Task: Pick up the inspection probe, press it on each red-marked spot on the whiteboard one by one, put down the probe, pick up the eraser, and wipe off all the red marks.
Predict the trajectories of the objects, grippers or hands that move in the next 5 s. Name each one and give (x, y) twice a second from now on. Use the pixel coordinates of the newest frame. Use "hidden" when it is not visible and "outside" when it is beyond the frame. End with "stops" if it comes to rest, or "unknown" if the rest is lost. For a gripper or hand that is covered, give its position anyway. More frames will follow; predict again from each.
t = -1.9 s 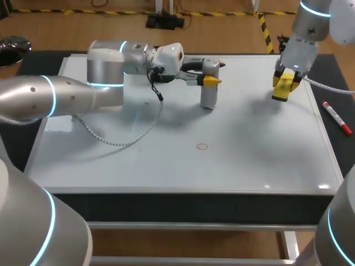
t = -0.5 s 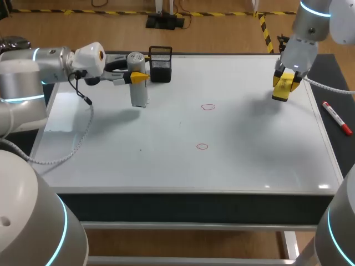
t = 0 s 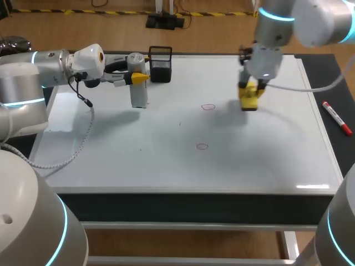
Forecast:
yellow whiteboard eraser: (249, 96) (219, 99) (203, 102) (206, 106) (217, 106) (226, 103) (213, 100) (201, 103) (210, 103) (225, 102) (237, 92)
robot's right gripper: (251, 95) (212, 97) (202, 101) (206, 106) (217, 106) (230, 105) (215, 92) (202, 103) (211, 104) (226, 102) (237, 92)

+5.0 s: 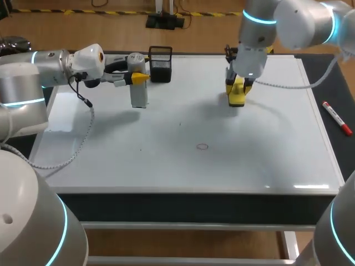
gray cylindrical inspection probe: (138, 80) (138, 80) (139, 81) (139, 81) (140, 81) (171, 98) (196, 119) (200, 121) (204, 123) stops
yellow whiteboard eraser: (237, 92) (244, 92) (252, 92) (263, 92) (273, 93) stops
robot's left gripper: (145, 66) (145, 66) (145, 66) (145, 66) (148, 68) (180, 85) (206, 107) (214, 110) stops
robot's right gripper: (237, 92) (242, 89) (260, 90) (273, 92) stops

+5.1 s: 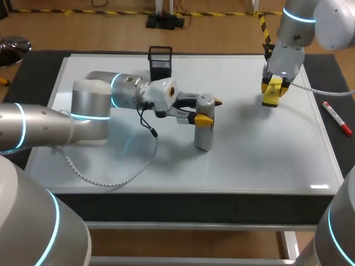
gray cylindrical inspection probe: (204, 122) (176, 101) (144, 86) (119, 79) stops
yellow whiteboard eraser: (273, 93) (273, 93) (273, 93) (273, 93) (272, 93) (236, 104) (221, 120) (206, 136) (199, 145) (205, 145) (218, 144)
robot's left gripper: (214, 110) (184, 83) (143, 67) (125, 63) stops
robot's right gripper: (273, 92) (273, 92) (273, 92) (273, 92) (272, 92) (236, 105) (204, 132) (197, 143) (197, 146) (205, 145) (219, 145)

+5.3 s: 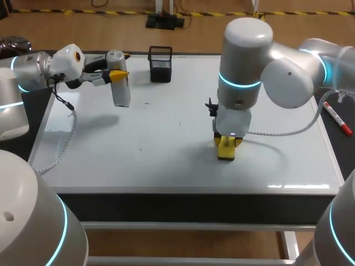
yellow whiteboard eraser: (227, 144) (232, 128) (234, 112) (234, 96) (233, 81) (229, 74) (229, 74) (228, 76) stops
robot's right gripper: (227, 143) (232, 123) (235, 121) (237, 102) (234, 81) (230, 74) (230, 73) (229, 74) (229, 77) (231, 70) (243, 52)

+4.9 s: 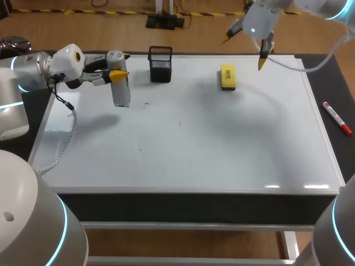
gray cylindrical inspection probe: (119, 79) (119, 79) (119, 79) (121, 79) (131, 49) (145, 28) (155, 23) (158, 30) (159, 38) (160, 44) (161, 49)
robot's left gripper: (124, 63) (124, 63) (124, 63) (127, 63) (136, 32) (154, 7) (163, 6) (165, 15) (165, 24) (168, 30) (166, 35)
robot's right gripper: (240, 57) (254, 36) (259, 29) stops

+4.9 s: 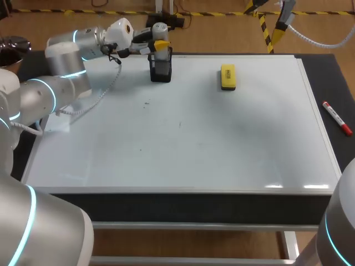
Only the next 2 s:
robot's left gripper: (167, 35) (166, 36) (166, 37) (162, 34) (143, 29)

